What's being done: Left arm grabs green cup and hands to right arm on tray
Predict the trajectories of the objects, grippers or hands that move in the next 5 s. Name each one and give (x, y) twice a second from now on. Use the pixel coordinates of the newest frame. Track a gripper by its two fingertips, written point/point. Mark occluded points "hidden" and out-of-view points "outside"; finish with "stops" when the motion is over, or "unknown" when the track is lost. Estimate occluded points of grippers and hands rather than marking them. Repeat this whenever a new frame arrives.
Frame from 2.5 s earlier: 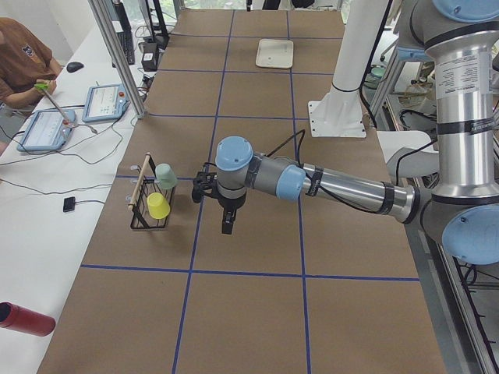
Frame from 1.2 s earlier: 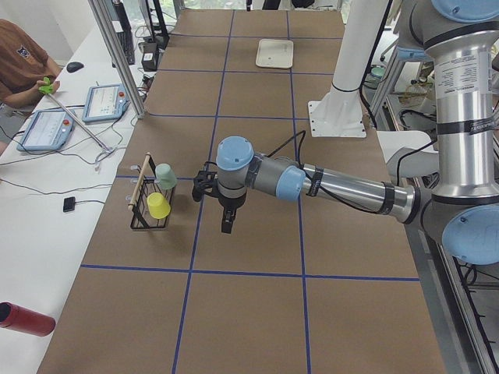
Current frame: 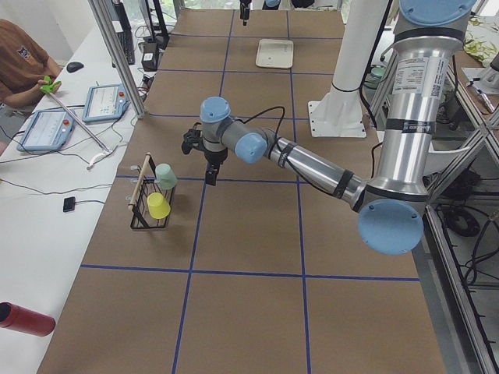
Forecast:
pale green cup: (165, 176) (165, 176) (165, 176) (165, 176) (165, 176) (165, 163) (165, 142) (168, 128) hidden hidden hidden
robot's left gripper: (212, 184)/(220, 165) (183, 177)/(191, 160) (169, 176)/(177, 160) (161, 177)/(169, 162) (160, 180)/(168, 165) (160, 173)/(165, 162) (159, 148)/(165, 136) (171, 117)/(174, 105) (203, 89)/(200, 75) (220, 76)/(215, 63) (231, 64)/(225, 50)
robot's right gripper: (245, 25)/(242, 19) (245, 30)/(242, 24) (245, 31)/(242, 25) (245, 31)/(242, 25) (245, 31)/(242, 25) (244, 30)/(240, 24) (241, 29)/(238, 24) (239, 30)/(237, 26) (234, 34)/(234, 32) (239, 37)/(239, 41) (243, 37)/(244, 47)

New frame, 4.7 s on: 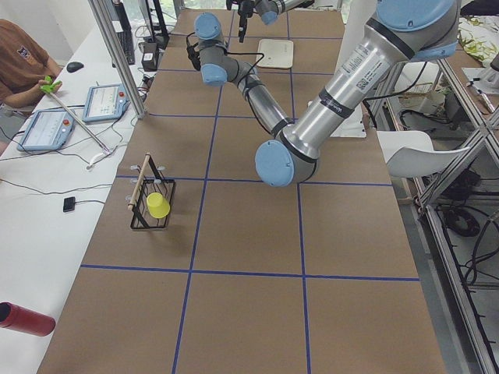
robot's left gripper: (225, 72)/(220, 58) (232, 60)/(225, 46) (237, 52)/(230, 38) (243, 50)/(235, 36) (251, 49)/(242, 36) (258, 47)/(249, 34) (261, 46)/(252, 33) (262, 46)/(253, 33) (265, 44)/(256, 32) (269, 42)/(258, 23) (263, 41)/(251, 21)
robot's right gripper: (240, 37)/(241, 42) (246, 36)/(248, 49) (250, 27)/(253, 46) (250, 23)/(254, 44) (251, 18)/(254, 39) (252, 15)/(255, 37) (254, 13)/(257, 35) (261, 15)/(264, 34) (264, 23)/(264, 25) stops

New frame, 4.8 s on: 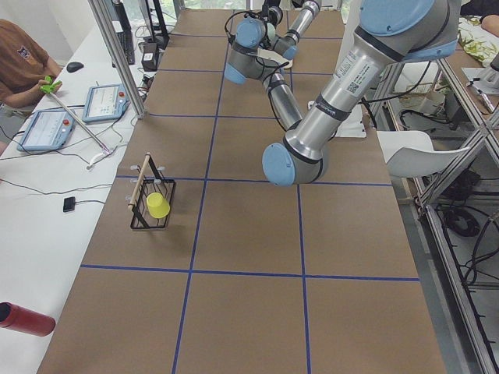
pale green cup: (266, 32) (258, 37) (252, 41) (246, 43) (241, 45) (240, 40) (253, 39) (265, 38) (268, 41) (271, 45) (273, 48)
robot's left gripper: (267, 40)/(255, 20) (251, 48)/(239, 27) (232, 67)/(221, 44) (215, 92)/(206, 67) (204, 112)/(195, 87) (192, 127)/(184, 103) (184, 149)/(179, 124) (184, 172)/(180, 146) (187, 177)/(184, 151) stops
robot's right gripper: (264, 23)/(264, 24) (259, 26)/(260, 27) (250, 41)/(250, 42) (241, 45)/(241, 45) (241, 40)/(241, 40) (241, 37)/(241, 37) (256, 31)/(256, 31) (267, 37)/(267, 36) (271, 41)/(271, 40) (272, 43)/(272, 43) (273, 45)/(273, 44)

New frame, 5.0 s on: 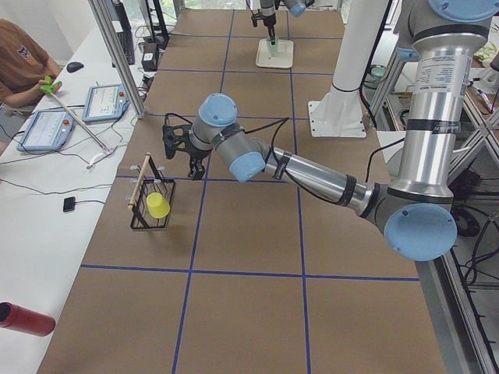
robot's left gripper: (190, 175)/(187, 150) (191, 174)/(187, 149) (191, 179)/(190, 153) (197, 215)/(203, 191) (212, 247)/(221, 222) (229, 254)/(236, 228) (241, 259)/(246, 232) stops
robot's right gripper: (273, 45)/(273, 44) (274, 47)/(273, 41) (264, 31)/(264, 24) (255, 14)/(254, 8) (251, 10)/(250, 4) stops

